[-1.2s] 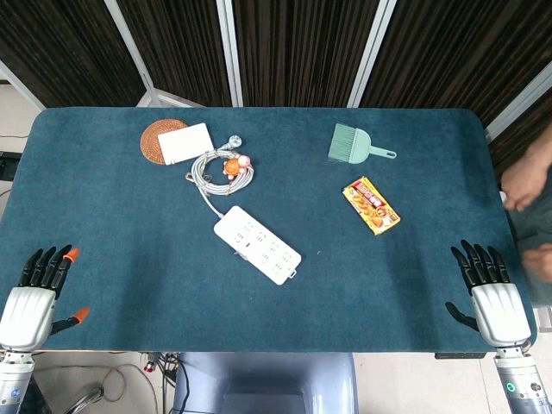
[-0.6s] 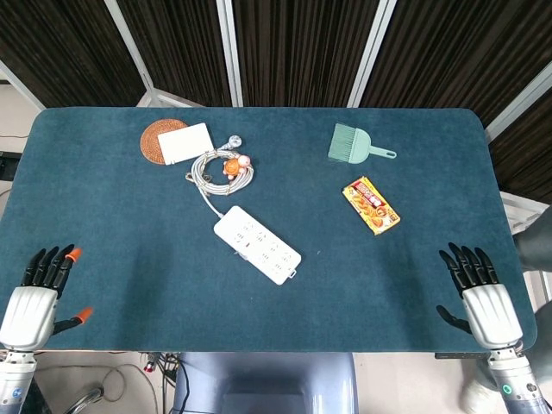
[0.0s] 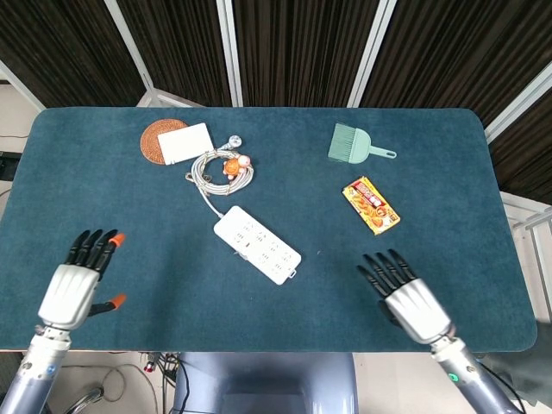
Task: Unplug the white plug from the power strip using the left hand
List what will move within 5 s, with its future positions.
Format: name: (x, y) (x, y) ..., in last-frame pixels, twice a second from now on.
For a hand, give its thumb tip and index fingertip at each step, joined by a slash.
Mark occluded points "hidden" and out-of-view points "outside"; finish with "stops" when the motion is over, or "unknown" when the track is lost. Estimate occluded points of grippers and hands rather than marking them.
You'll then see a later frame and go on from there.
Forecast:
left robot hand: (124, 296)/(123, 235) (166, 274)/(180, 215) (196, 270)/(216, 215) (215, 270)/(239, 220) (224, 269)/(250, 224) (231, 267)/(258, 228) (240, 267)/(265, 233) (243, 264)/(264, 237) (246, 262)/(264, 237) stops
right robot hand: (380, 304)/(358, 267) (321, 308)/(295, 284) (302, 302)/(275, 278) (294, 297)/(269, 273) (294, 297)/(269, 273) (296, 299)/(271, 275) stops

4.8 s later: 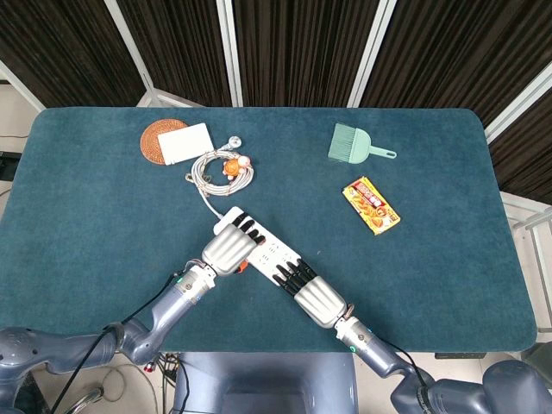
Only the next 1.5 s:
white plug: hidden (248, 244) (214, 233) (174, 232)
left robot hand: (247, 262)/(264, 241) (248, 254)/(267, 229) (213, 244)/(228, 217) (169, 257)/(181, 217)
right robot hand: (298, 302)/(273, 276) (297, 302)/(273, 277) (309, 286)/(283, 252) (368, 263)/(352, 225)

